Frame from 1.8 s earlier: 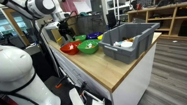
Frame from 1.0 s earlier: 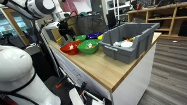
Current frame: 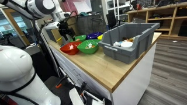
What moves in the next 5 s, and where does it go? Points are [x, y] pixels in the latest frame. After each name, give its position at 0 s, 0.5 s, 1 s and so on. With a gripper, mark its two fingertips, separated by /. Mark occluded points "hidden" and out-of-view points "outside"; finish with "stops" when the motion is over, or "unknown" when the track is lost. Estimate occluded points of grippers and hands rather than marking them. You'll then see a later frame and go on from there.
gripper: [75, 40]/[68, 40] [75, 40]/[68, 40] [75, 40]/[68, 40] [75, 40]/[68, 40] [75, 40]/[68, 40] [75, 40]/[68, 40] [75, 40]/[68, 40] [79, 39]/[72, 39] [84, 41]/[78, 40] [86, 40]/[80, 39] [89, 35]/[84, 34]

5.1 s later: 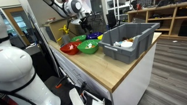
gripper: [91, 34]/[86, 33] [100, 26]/[95, 25] [108, 20]/[103, 20] [114, 15]/[109, 16] [122, 14]/[117, 16] [123, 20]/[119, 21] [119, 28]/[115, 28] [115, 32]/[114, 32] [109, 37]/[109, 37] [108, 38]/[108, 38] [109, 40]/[109, 40]

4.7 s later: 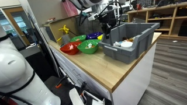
gray plastic bin: [129, 42] [129, 42] [128, 42] [125, 43] [122, 44] [121, 44] stops
gripper: [108, 39]/[108, 39] [110, 40]/[110, 40] [110, 44]/[110, 44] [105, 47]/[105, 47] [97, 47]/[97, 47] [92, 46]/[92, 46] [96, 39]/[93, 39] [103, 33]/[97, 33] [108, 29]/[101, 29] [112, 30]/[105, 30] [112, 30]/[105, 30]

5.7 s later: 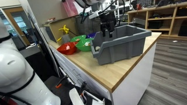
gripper: [111, 38]/[105, 37] [110, 42]/[105, 41] [106, 43]/[103, 42] [109, 41]/[105, 40] [117, 42]/[110, 41] [121, 43]/[114, 42] [123, 44]/[119, 44] [122, 44]/[121, 43] [119, 40]/[119, 40] [122, 38]/[119, 38] [130, 44]/[123, 44]

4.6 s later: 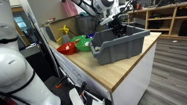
gripper: [124, 39]/[120, 39] [130, 45]/[122, 45] [128, 47]/[123, 47] [125, 46]/[125, 46] [121, 41]/[121, 41] [120, 37]/[120, 37] [115, 31]/[115, 31] [109, 24]/[109, 24] [106, 22]/[106, 22] [100, 26]/[100, 26] [95, 28]/[94, 29]

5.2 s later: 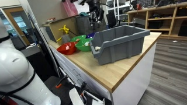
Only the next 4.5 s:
gripper: [98, 28]/[95, 30] [112, 27]/[103, 31] [119, 34]/[109, 37] [122, 38]/[112, 40] [124, 41]/[115, 42] [125, 41]/[115, 42] [126, 39]/[116, 41] [128, 39]/[117, 41] [126, 44]/[116, 45] [123, 46]/[114, 46]

